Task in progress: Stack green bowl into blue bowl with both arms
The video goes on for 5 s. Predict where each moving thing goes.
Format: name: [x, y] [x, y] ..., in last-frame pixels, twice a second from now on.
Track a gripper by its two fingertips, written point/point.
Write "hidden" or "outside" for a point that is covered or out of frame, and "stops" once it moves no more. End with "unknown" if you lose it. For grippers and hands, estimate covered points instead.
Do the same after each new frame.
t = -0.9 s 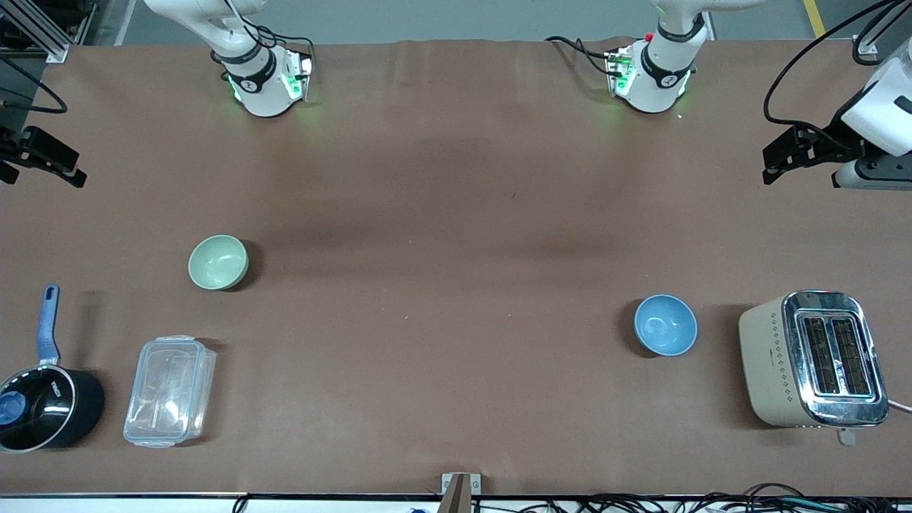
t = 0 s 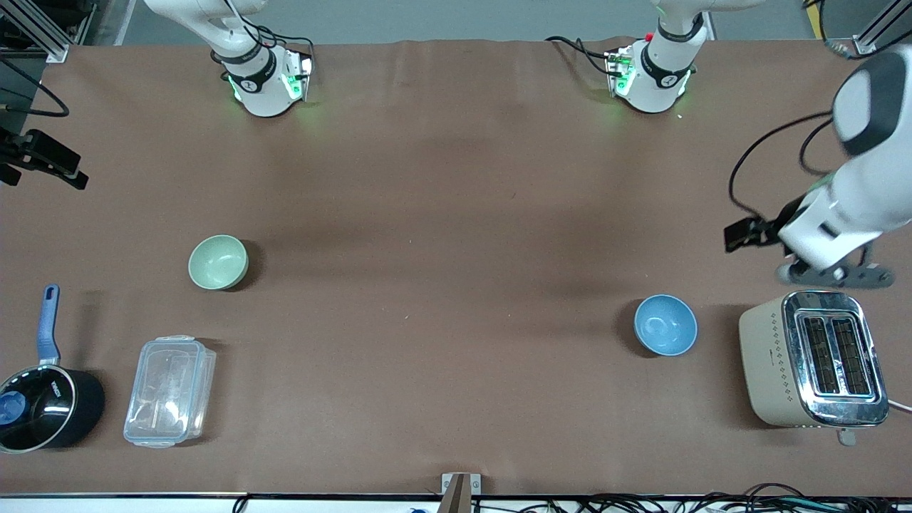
green bowl: [218, 262] [218, 262] [218, 262] [218, 262] [218, 262] [217, 262] [218, 261] [263, 262] [376, 271] [442, 266] [452, 265]
blue bowl: [665, 325] [665, 325] [665, 325] [663, 326] [626, 325] [522, 302] [475, 284] [446, 274] stops
robot's left gripper: [727, 250]/[781, 253] [692, 297]/[738, 301] [683, 318]/[720, 320] [685, 322]/[700, 323] [659, 332]/[661, 332] [536, 293]/[538, 293] [478, 270]/[480, 270] [464, 277]/[479, 276] [550, 323]/[595, 316] [716, 283]/[776, 277] [775, 203]/[840, 201]
robot's right gripper: [21, 181]/[83, 184] [61, 209]/[115, 213] [126, 255]/[168, 258] [169, 265]/[207, 267] [183, 267]/[208, 269] [186, 264]/[189, 264] [155, 258]/[158, 258] [241, 260]/[244, 260] [357, 269]/[360, 270] [422, 259]/[425, 260] [426, 258]/[429, 259]

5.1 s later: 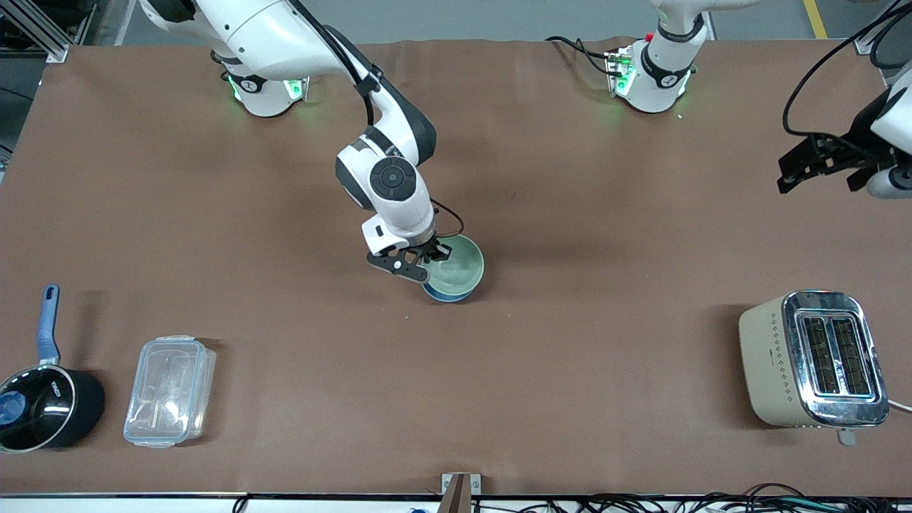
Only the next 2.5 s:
robot's left gripper: [782, 190]/[846, 188] [785, 176]/[848, 173] [784, 177]/[847, 173] [780, 177]/[844, 174] [767, 175]/[831, 174] [761, 174]/[825, 174]
robot's right gripper: [426, 258]/[428, 259] [428, 260]/[431, 261] [388, 259]/[415, 272] [230, 234]/[277, 252] [60, 202]/[118, 213] [11, 179]/[73, 188]

